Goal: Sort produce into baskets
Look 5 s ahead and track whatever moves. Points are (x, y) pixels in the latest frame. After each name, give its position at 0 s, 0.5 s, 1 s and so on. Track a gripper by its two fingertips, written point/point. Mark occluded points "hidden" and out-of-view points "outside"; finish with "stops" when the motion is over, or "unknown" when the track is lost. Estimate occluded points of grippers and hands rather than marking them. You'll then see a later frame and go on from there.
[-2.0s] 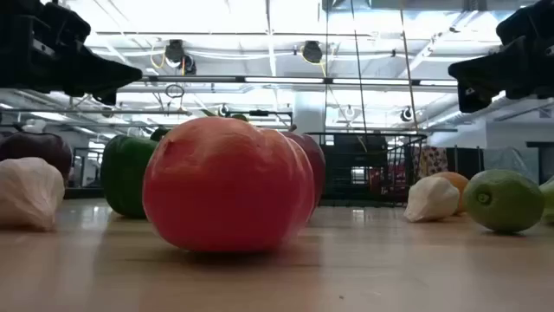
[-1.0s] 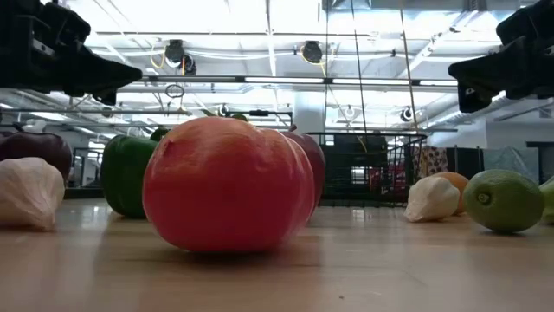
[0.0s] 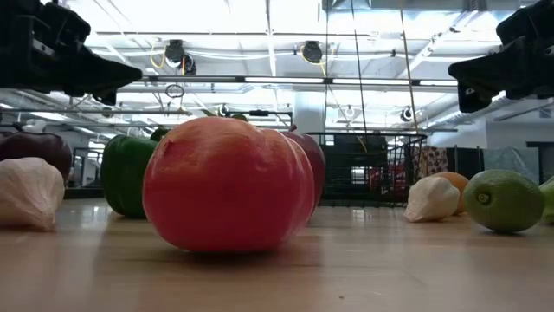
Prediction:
robot's left gripper: (140, 75)/(140, 75) (140, 75)/(140, 75) (140, 75)/(140, 75) (140, 75)/(140, 75) (140, 75)/(140, 75) (140, 75)/(140, 75) outside outside outside outside outside
robot's right gripper: (450, 71)/(450, 71) (449, 71)/(449, 71) (449, 71)/(449, 71) (449, 71)/(449, 71) (449, 71)/(449, 71) (449, 71)/(449, 71) (449, 71)/(449, 71) (449, 71)/(449, 71) (448, 84)/(448, 84) (439, 28)/(439, 28) outside

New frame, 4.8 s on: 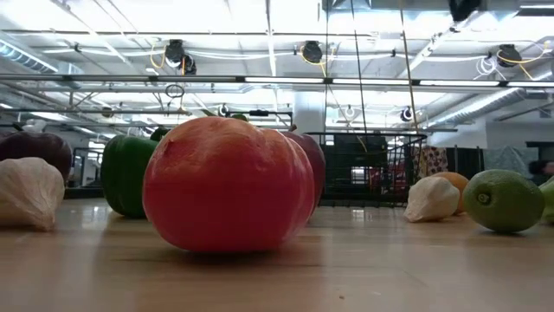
red apple: (288, 174) (288, 174) (288, 174) (288, 174) (288, 174) (288, 174) (282, 151) (275, 121) (273, 68) (315, 29) (346, 72)
robot's right gripper: outside (368, 8)/(368, 8) (322, 62)/(321, 65) (288, 103)/(288, 107) (290, 115)/(290, 120) (288, 115)/(288, 121) (279, 132)/(280, 135) (276, 130)/(276, 130) (276, 26)/(276, 27) outside (344, 60)/(345, 60)

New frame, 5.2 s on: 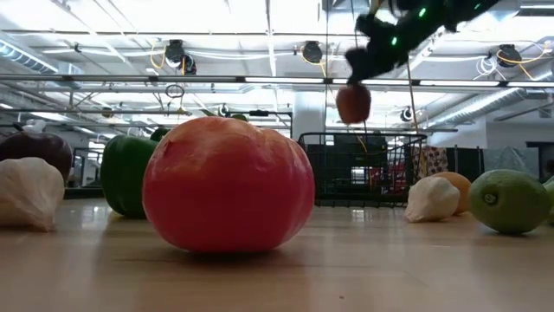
red apple: (353, 104) (356, 165) (357, 182) stops
robot's left gripper: outside outside outside outside outside (154, 36)/(154, 32) (161, 101)/(156, 101) (179, 110)/(161, 115) (174, 123)/(156, 126) (170, 139)/(152, 145) (172, 138)/(157, 144)
robot's right gripper: (348, 87)/(349, 87) (348, 149)/(348, 149) (347, 160)/(350, 159) (348, 114)/(357, 114) (353, 23)/(353, 40) (390, 27)/(372, 46) (354, 69)/(339, 78) (342, 109)/(331, 112) stops

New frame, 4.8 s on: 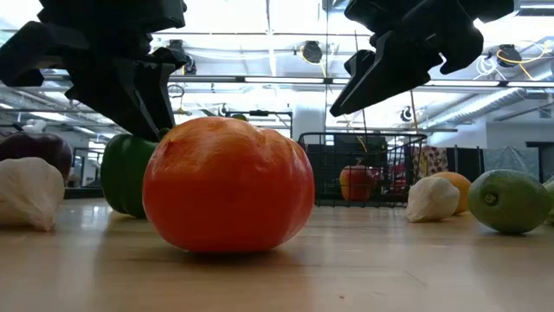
green bell pepper: (141, 175) (140, 175) (175, 89) (191, 22) (205, 55) hidden hidden hidden hidden hidden hidden
robot's left gripper: (173, 138)/(155, 144) (163, 142)/(158, 144) (187, 80)/(185, 81) outside (212, 27)/(213, 27) (214, 112)/(215, 112) (206, 155)/(207, 155) (205, 154)/(208, 155) (213, 105)/(218, 102) (226, 52)/(228, 44) (239, 58)/(240, 51)
robot's right gripper: (343, 110)/(332, 113) (343, 110)/(332, 113) (344, 110)/(333, 113) (344, 111)/(333, 114) (328, 90)/(318, 94) (322, 56)/(312, 66) (326, 62)/(315, 71) (329, 66)/(318, 75) (333, 72)/(322, 80) (333, 99)/(324, 105) (335, 124)/(334, 126)

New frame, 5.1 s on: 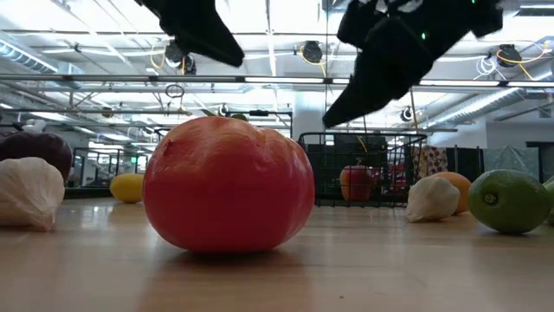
yellow lemon: hidden hidden hidden hidden hidden hidden hidden hidden (267, 70) (288, 55) (313, 35)
robot's left gripper: (241, 66)/(242, 59) (229, 81)/(228, 76) (227, 83)/(226, 79) (227, 83)/(226, 79) (226, 84)/(225, 81) (226, 84)/(225, 80) (226, 84)/(225, 80) (226, 84)/(225, 80) (227, 83)/(227, 79) stops
robot's right gripper: (323, 123)/(323, 127) (294, 188)/(306, 186) (279, 200)/(297, 198) (268, 190)/(285, 189) (272, 206)/(285, 203) (253, 175)/(269, 179) (246, 182)/(264, 180) (242, 194)/(255, 193) (258, 79)/(256, 92) (319, 108)/(311, 93) (314, 61)/(317, 52)

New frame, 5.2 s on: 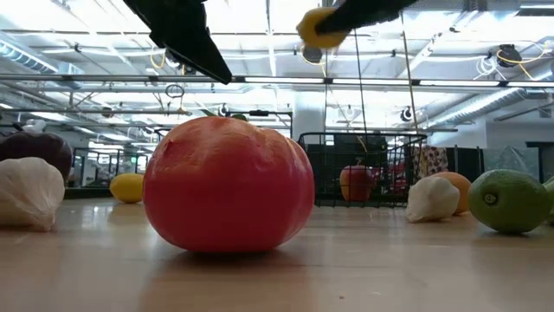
yellow lemon: (323, 28) (336, 37) (340, 132) (334, 156) (335, 176) (332, 186) stops
robot's left gripper: (229, 81)/(229, 78) (231, 80)/(231, 76) (231, 80)/(230, 76) (236, 75)/(236, 71) (237, 74)/(237, 70) (237, 74)/(237, 70) (229, 82)/(228, 78) (228, 77)/(227, 72) (211, 67)/(212, 60) (128, 66)/(125, 58) (54, 70)/(48, 61)
robot's right gripper: (319, 26)/(324, 28) (337, 46)/(347, 38) (334, 138)/(342, 131) (325, 160)/(336, 155) (329, 179)/(339, 172) (327, 171)/(341, 161) (348, 90)/(360, 95) (404, 83)/(410, 93) (410, 11)/(394, 40) (429, 20)/(407, 49) (435, 16)/(408, 44)

